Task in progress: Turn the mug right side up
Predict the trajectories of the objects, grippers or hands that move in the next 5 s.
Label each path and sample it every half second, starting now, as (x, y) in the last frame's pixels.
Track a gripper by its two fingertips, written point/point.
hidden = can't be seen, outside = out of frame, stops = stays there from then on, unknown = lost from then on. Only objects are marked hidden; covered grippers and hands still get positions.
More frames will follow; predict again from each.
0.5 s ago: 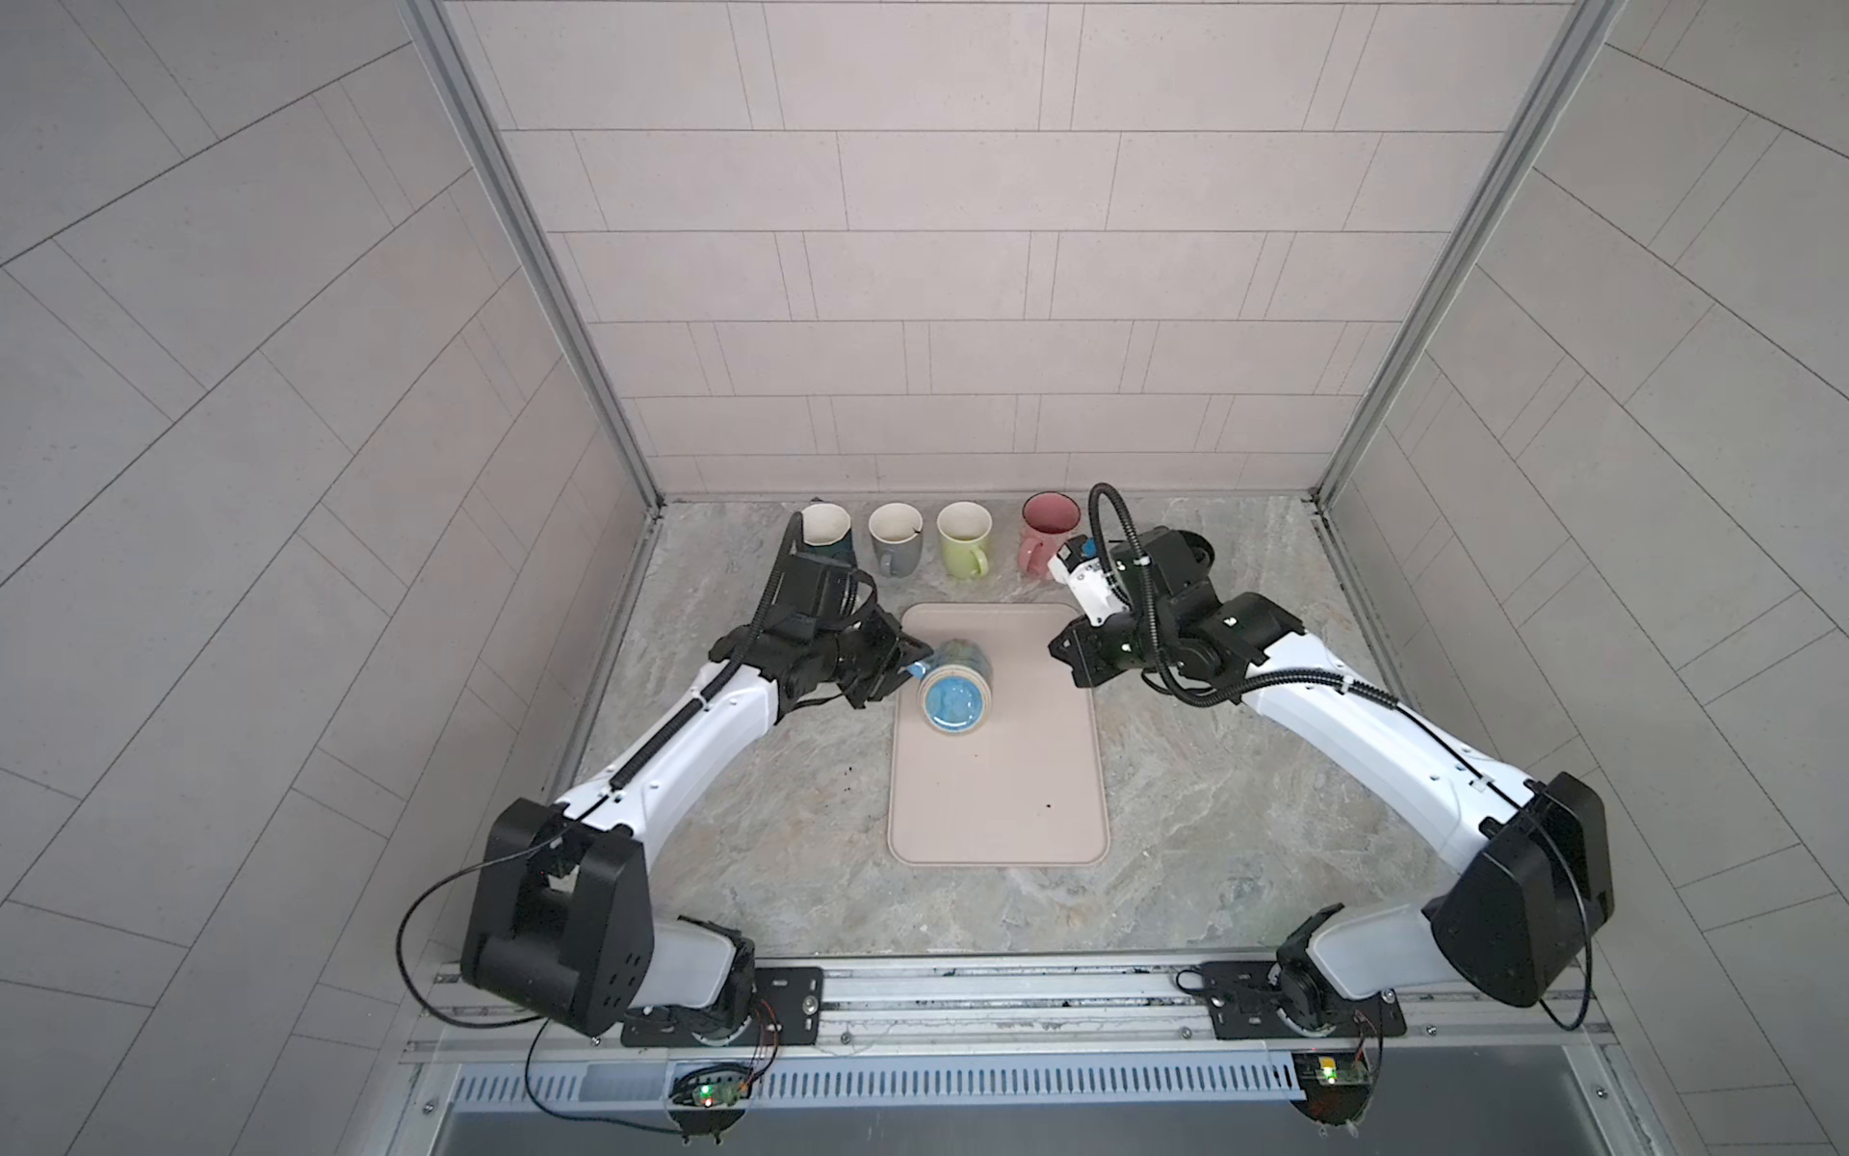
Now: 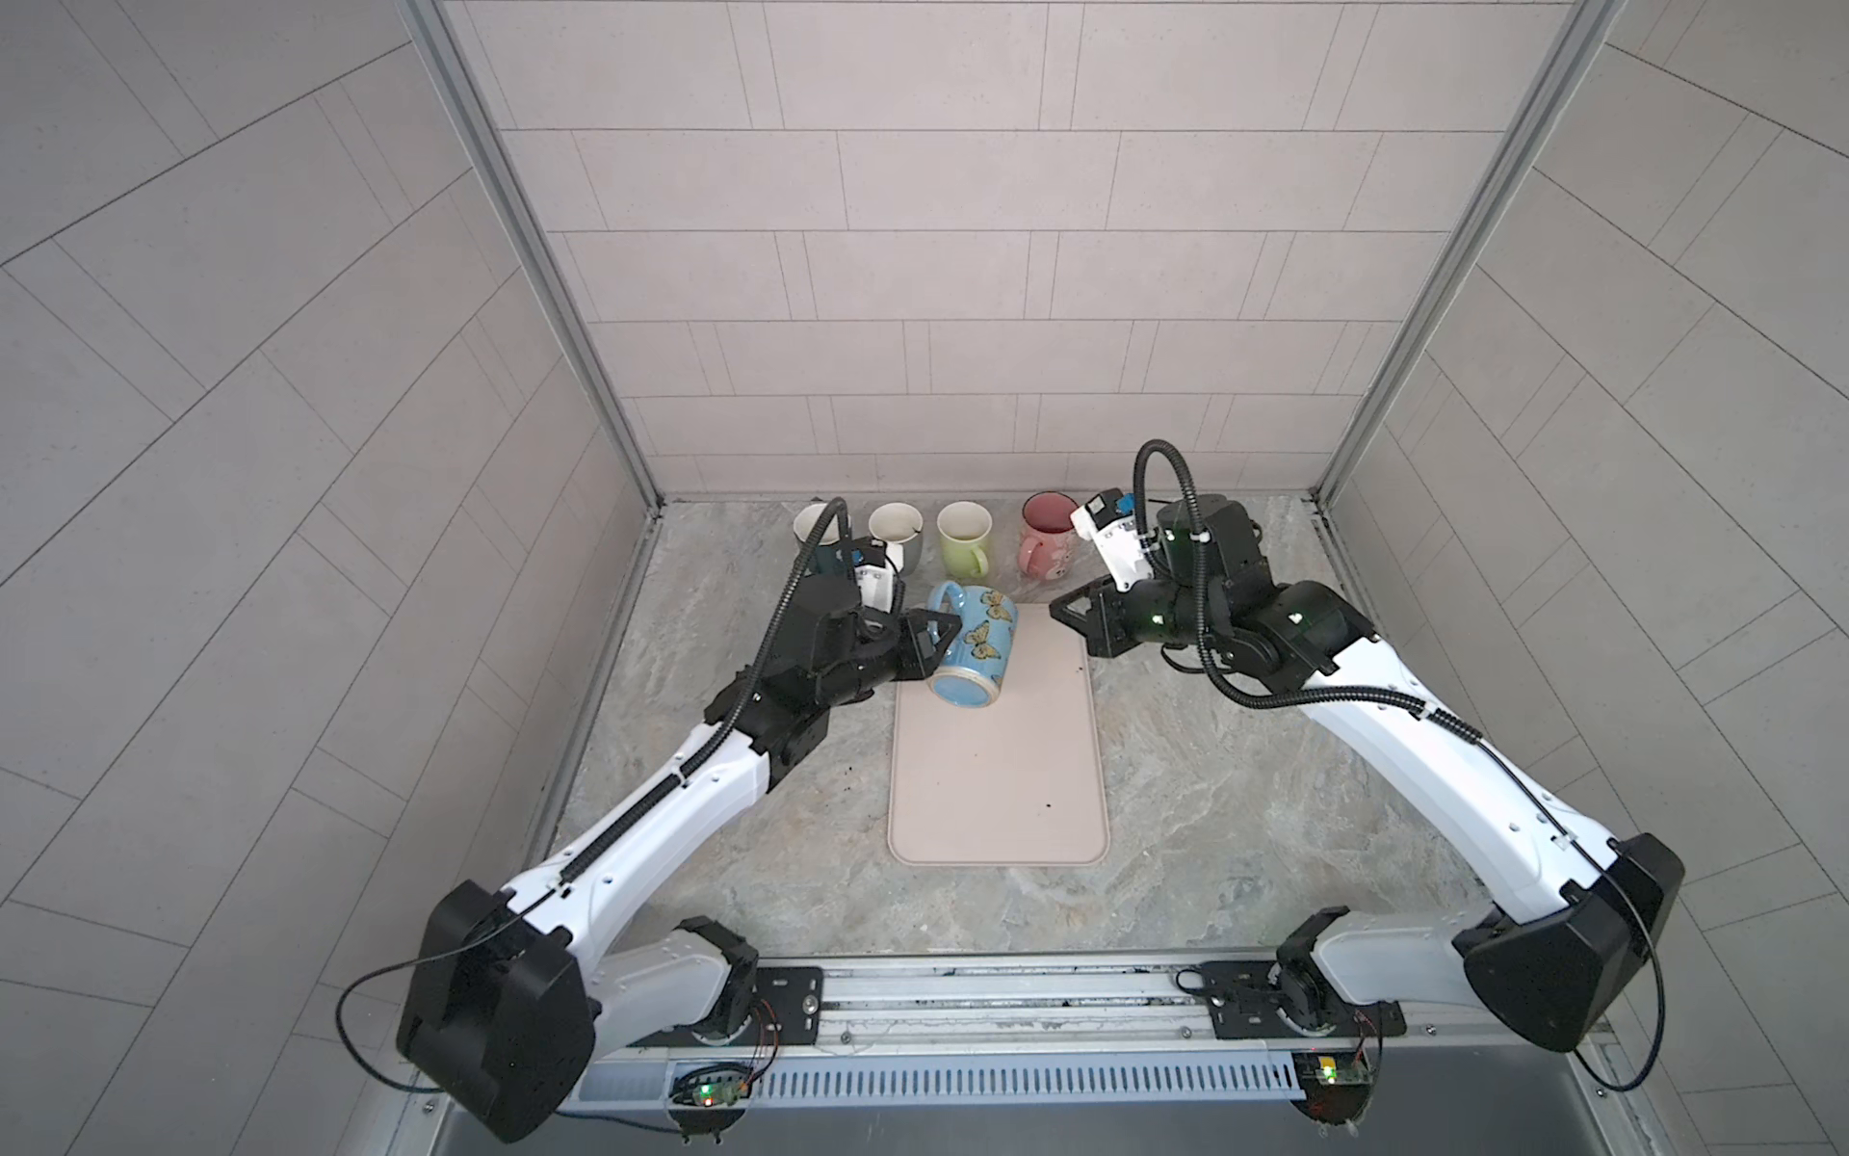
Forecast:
light blue patterned mug with yellow interior: (971, 642) (976, 622) (982, 602) (987, 590) (996, 593) (1003, 598) (1006, 599) (1036, 611) (1098, 636) (1130, 635) (1124, 624)
left gripper: (959, 618)/(948, 642) (966, 610)/(952, 624) (972, 601)/(957, 606) (979, 596)/(960, 596) (986, 601)/(966, 599) (991, 604)/(971, 601) (996, 605)/(967, 599) (992, 604)/(949, 594) (964, 597)/(918, 589) (928, 583)/(879, 581) (917, 575)/(870, 575)
right gripper: (1049, 604)/(1060, 621) (1020, 592)/(1030, 608) (991, 580)/(1000, 595) (970, 571)/(979, 586) (962, 568)/(970, 583) (956, 568)/(965, 582) (961, 572)/(970, 586) (991, 587)/(1001, 603) (1051, 616)/(1063, 636) (1086, 618)/(1101, 643) (1074, 613)/(1092, 636)

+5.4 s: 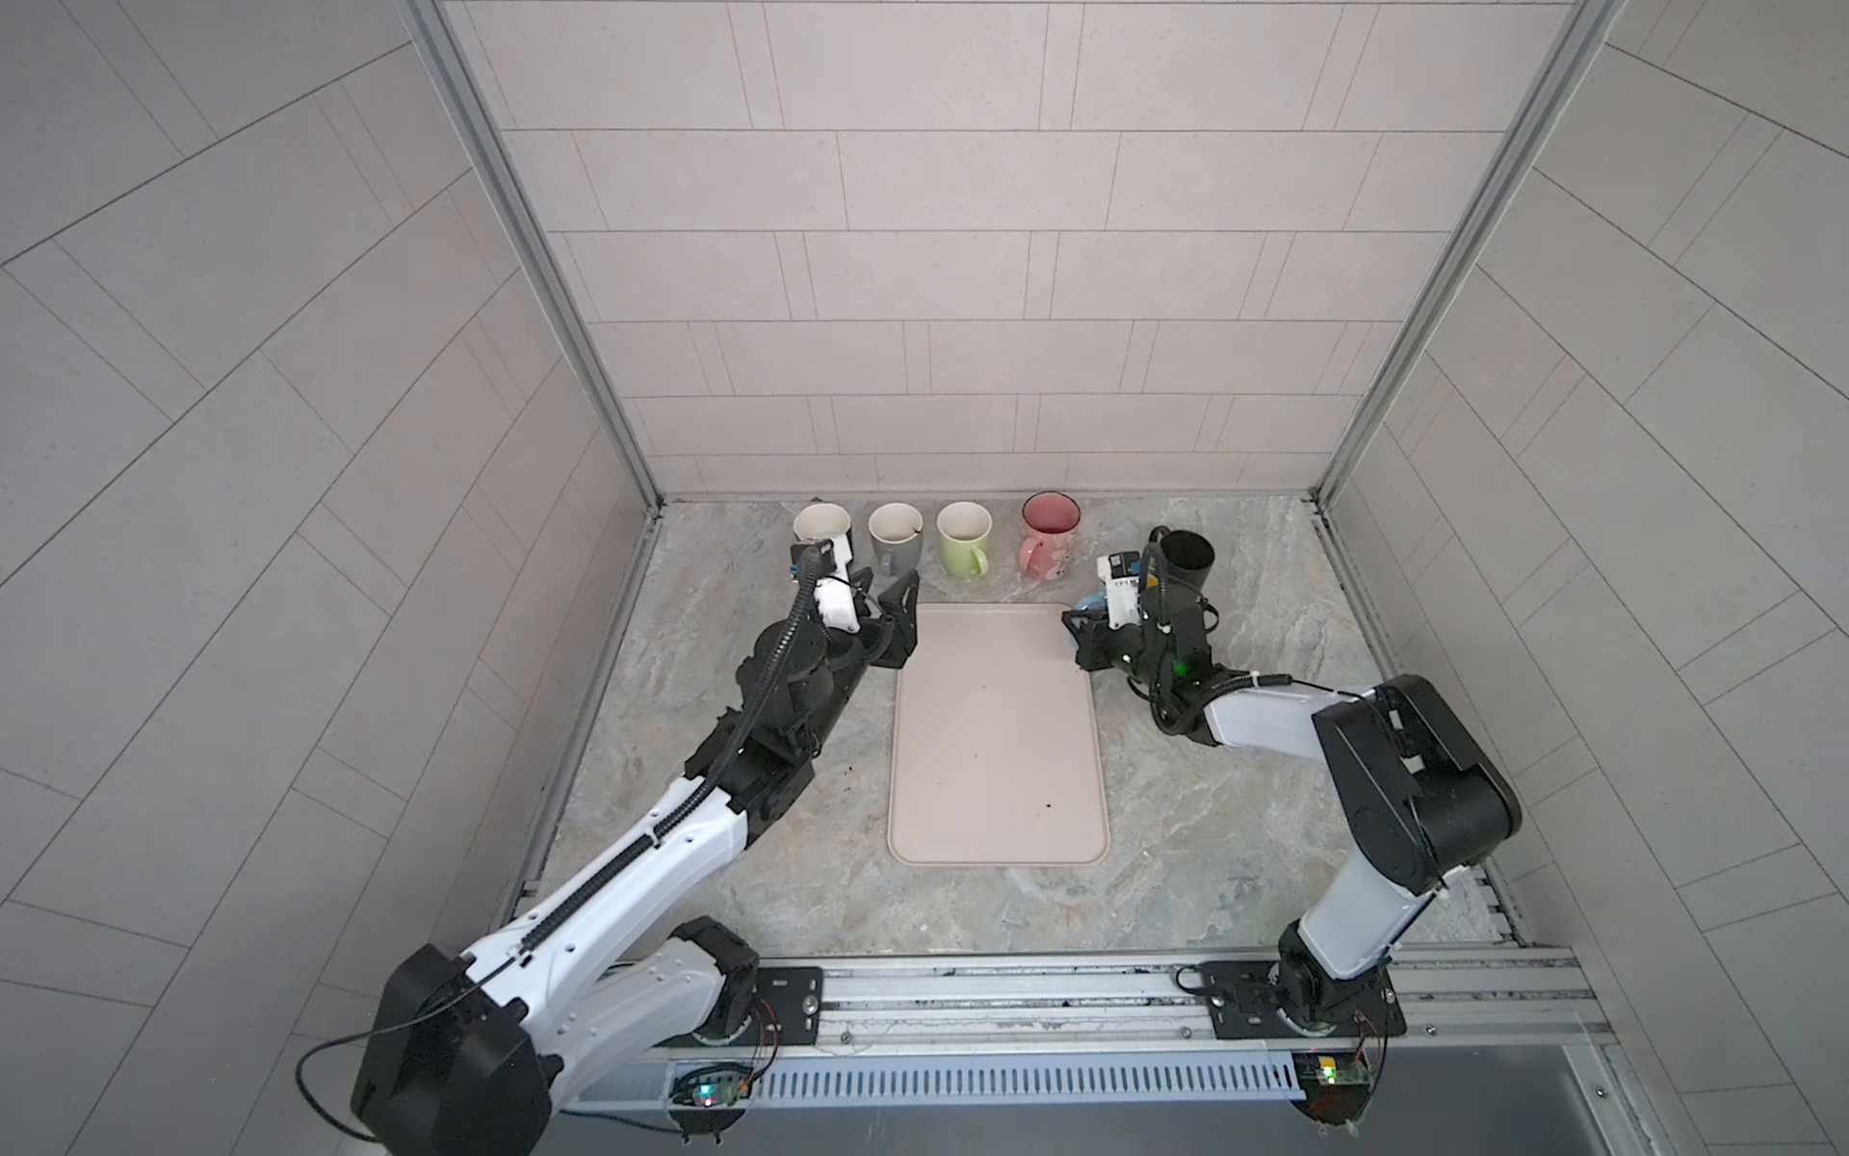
left gripper: (916, 572)/(870, 572) (920, 570)/(876, 572) (924, 572)/(879, 572) (925, 572)/(882, 572) (927, 573)/(884, 573) (909, 576)/(866, 577) (852, 580)/(814, 584) (794, 589)/(761, 594) (756, 621)/(729, 624) (770, 637)/(748, 642) (789, 688)/(768, 691)
right gripper: (1063, 616)/(1083, 636) (1064, 617)/(1084, 637) (1069, 625)/(1090, 642) (1071, 628)/(1094, 642) (1072, 635)/(1098, 643) (1078, 642)/(1106, 646) (1112, 634)/(1129, 651) (1156, 624)/(1162, 654) (1225, 616)/(1220, 650) (1207, 636)/(1204, 666) (1196, 659)/(1193, 688)

